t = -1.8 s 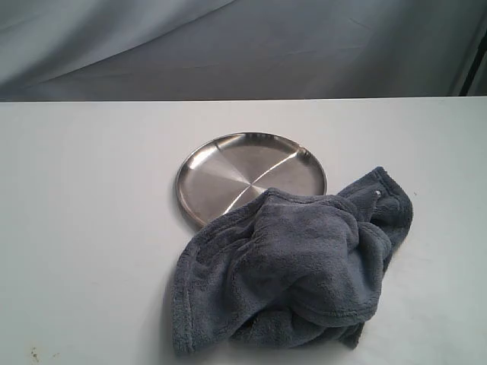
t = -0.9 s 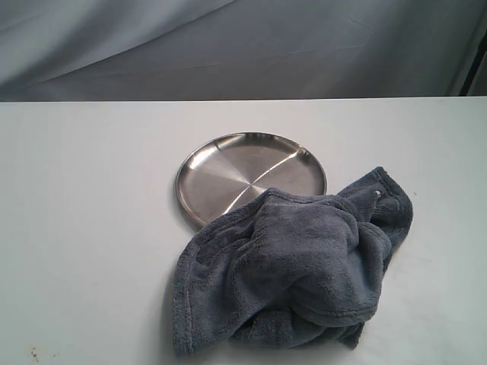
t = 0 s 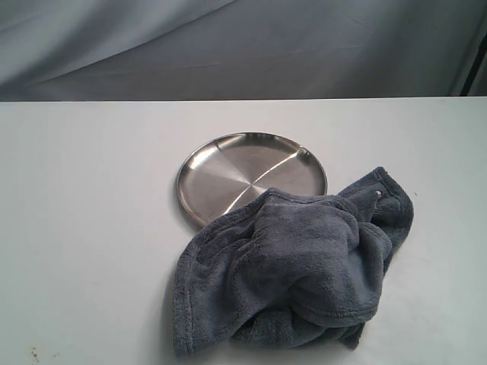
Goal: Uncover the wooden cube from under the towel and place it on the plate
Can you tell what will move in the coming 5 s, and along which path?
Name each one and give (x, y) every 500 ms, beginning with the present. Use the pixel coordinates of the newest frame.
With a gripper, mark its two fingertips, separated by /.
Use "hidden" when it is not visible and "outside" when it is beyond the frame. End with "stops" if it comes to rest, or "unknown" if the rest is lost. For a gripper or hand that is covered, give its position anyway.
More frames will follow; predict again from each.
robot's right gripper: outside outside outside (389, 208)/(398, 205) (354, 253)/(395, 245) (359, 269)/(383, 263) (364, 261)/(366, 260) (366, 235)/(368, 235) (371, 208)/(373, 207) (376, 178)/(378, 177) (370, 223)/(392, 217)

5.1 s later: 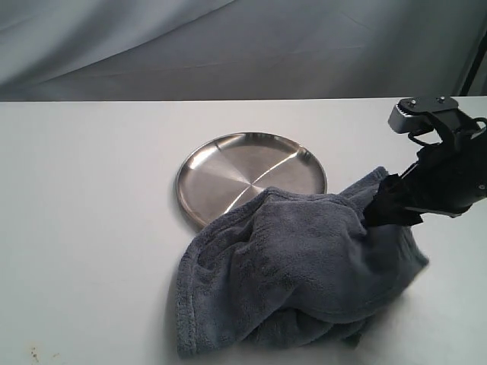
robot's right gripper: (367, 219)/(402, 209) (351, 242)/(357, 237) (314, 285)/(314, 285) (239, 199)/(239, 199) (331, 149)/(331, 149) (376, 168)/(376, 168) (415, 208)/(415, 208) (366, 284)/(366, 284) (291, 336)/(291, 336) (231, 232)/(231, 232) (306, 166)/(306, 166)

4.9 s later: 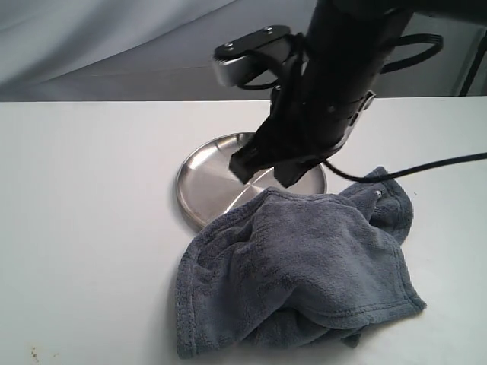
grey-blue towel: (297, 268) (297, 268) (297, 268) (296, 269) (294, 269) (289, 251) (273, 244) (251, 244) (216, 240) (174, 242) (161, 262)
robot's right gripper: (281, 181)/(281, 181) (374, 185)/(374, 185) (369, 220)/(415, 215) (356, 238)/(404, 236) (366, 243)/(373, 244) (353, 178)/(361, 178) (304, 154)/(311, 154) (236, 162)/(244, 162) (171, 177)/(180, 175) (107, 175)/(117, 173) (122, 208)/(133, 204)

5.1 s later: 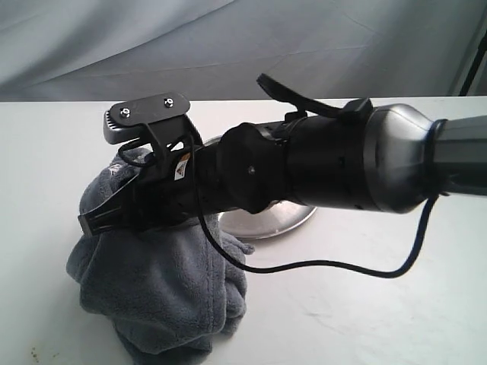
grey-blue towel: (158, 265) (173, 261) (185, 258) (188, 257) (167, 260) (119, 251) (79, 250) (105, 234) (166, 201) (185, 187) (198, 174)
wooden cube: hidden hidden hidden hidden hidden hidden hidden hidden (101, 256) (107, 254) (113, 251)
robot's right gripper: (118, 209)/(141, 200) (140, 175)/(201, 163) (191, 223)/(239, 182) (193, 243)/(222, 220) (173, 208)/(177, 205) (91, 178)/(95, 175) (1, 201)/(7, 197) (117, 166)/(121, 164) (216, 107)/(220, 107) (249, 108)/(253, 109) (278, 99)/(280, 101)

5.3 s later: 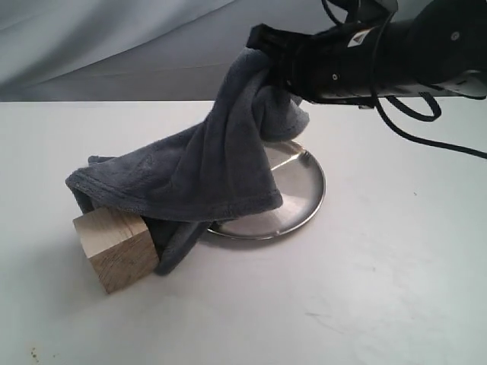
grey-blue towel: (199, 167) (117, 175) (82, 205) (89, 243) (125, 257) (125, 257) (125, 257) (125, 257) (120, 258) (116, 260) (95, 269)
wooden cube: (116, 248) (125, 243) hidden hidden hidden hidden hidden hidden hidden hidden hidden
robot's right gripper: (268, 77)/(271, 79) (78, 9)/(84, 8) outside (12, 144)/(33, 134) (150, 143)/(205, 129) (210, 184)/(252, 173) (227, 218)/(264, 207) (214, 225)/(251, 219) (222, 221)/(231, 220) (202, 175)/(203, 175) (31, 159)/(31, 159)

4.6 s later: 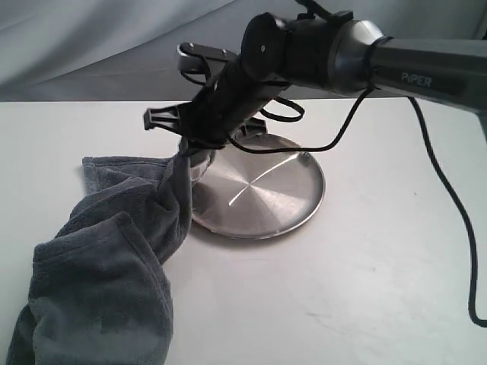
grey-blue towel: (113, 259) (91, 272) (72, 282) (72, 286) (72, 286) (72, 287) (67, 295) (65, 294) (65, 292) stops
robot's right gripper: (185, 156)/(185, 156) outside outside outside (44, 230)/(95, 200) (59, 284)/(90, 251) (32, 337)/(38, 327) outside/(48, 331) (14, 300)/(71, 239) (94, 237)/(155, 187) (92, 261)/(153, 214)

